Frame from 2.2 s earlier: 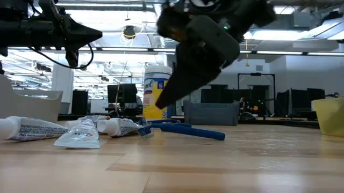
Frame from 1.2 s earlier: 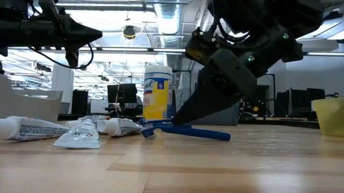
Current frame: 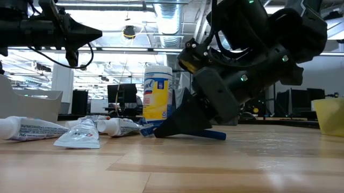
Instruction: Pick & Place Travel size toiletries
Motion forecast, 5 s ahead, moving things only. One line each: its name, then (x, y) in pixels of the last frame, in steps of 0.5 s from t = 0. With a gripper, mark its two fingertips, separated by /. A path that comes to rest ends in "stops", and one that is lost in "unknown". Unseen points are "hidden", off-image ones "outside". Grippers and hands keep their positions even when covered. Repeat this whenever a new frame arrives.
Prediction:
blue razor with clear guard: (183, 132) (193, 117) (203, 102) (211, 91) (209, 98) (206, 105) hidden hidden hidden hidden hidden
robot's right gripper: (165, 148)/(166, 147) (161, 76)/(162, 77) (194, 81)/(195, 81) (201, 89)/(202, 89) (197, 94)/(198, 94) (190, 106)/(191, 106) (185, 100)/(190, 98) (169, 80)/(168, 79) (173, 123)/(169, 119) (173, 102)/(167, 101) (181, 125)/(174, 121)

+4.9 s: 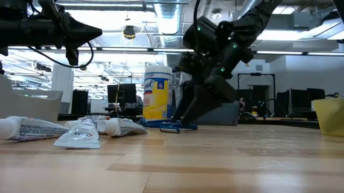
blue disposable razor: (178, 127) (177, 127) (182, 114) (187, 96) (200, 99) (209, 106) hidden hidden hidden hidden hidden
robot's right gripper: (181, 119)/(173, 117) (183, 131)/(178, 129) (182, 131)/(181, 131) (178, 70)/(177, 71) (197, 90)/(197, 90) (205, 108)/(206, 107) (201, 103)/(205, 103) (171, 76)/(172, 79) (148, 99)/(150, 100) (127, 112)/(131, 113) (133, 122)/(139, 122)

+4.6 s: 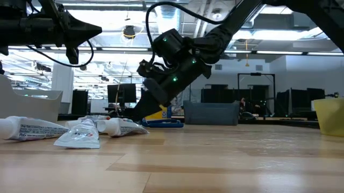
blue disposable razor: (163, 125) (165, 125) (166, 125) (167, 125) (167, 125) (169, 125) (171, 95) (178, 67) (199, 85) (208, 101) hidden
robot's right gripper: (128, 117)/(132, 117) (134, 124)/(140, 123) (131, 100)/(135, 101) (152, 113)/(154, 112) (156, 126)/(158, 124) (158, 129)/(160, 128) (159, 120)/(160, 120) (166, 62)/(167, 62) (186, 90)/(187, 90) (194, 108)/(196, 108) (182, 100)/(189, 99)

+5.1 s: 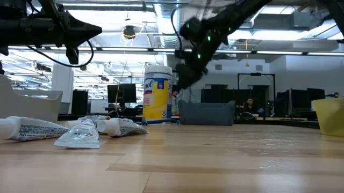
blue disposable razor: (138, 123) (138, 123) (138, 123) (138, 123) (138, 123) (138, 123) (138, 123) (138, 123) (138, 123) (138, 123) (146, 124)
robot's right gripper: (176, 92)/(183, 91) (162, 79)/(162, 79) (156, 79)/(159, 81) (163, 104)/(167, 106) (170, 108)/(174, 111) (167, 111)/(173, 111) (160, 117)/(167, 115) (161, 119)/(169, 117) (166, 121)/(176, 120) (167, 120)/(172, 120) (170, 121)/(171, 121)

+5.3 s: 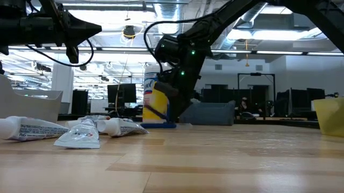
blue disposable razor: (159, 115) (156, 121) (158, 122) (158, 122) (158, 122) (155, 122) (153, 119) (161, 98) (180, 87) (199, 95) hidden
robot's right gripper: (170, 121)/(170, 121) (168, 115)/(169, 115) (164, 114)/(172, 115) (168, 123)/(176, 123) (167, 124)/(171, 125) (167, 128)/(170, 128) (169, 126)/(169, 126) (169, 95)/(169, 95) (195, 79)/(196, 79) (215, 94)/(216, 94) (213, 98)/(216, 98)

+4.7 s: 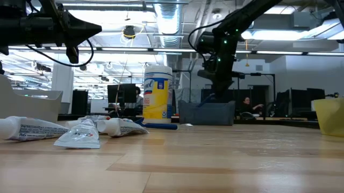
blue disposable razor: (156, 125) (156, 125) (156, 125) (156, 125) (156, 125) (156, 125) (156, 125) (156, 121) (157, 110) (158, 94) (182, 63)
robot's right gripper: (216, 99)/(217, 98) (211, 97)/(216, 97) (197, 83)/(205, 84) (167, 50)/(175, 55) (131, 13)/(140, 26) (121, 87)/(131, 88) (151, 118)/(159, 115) (158, 135)/(165, 133) (162, 134)/(162, 134) (158, 97)/(159, 97) (181, 64)/(182, 64)

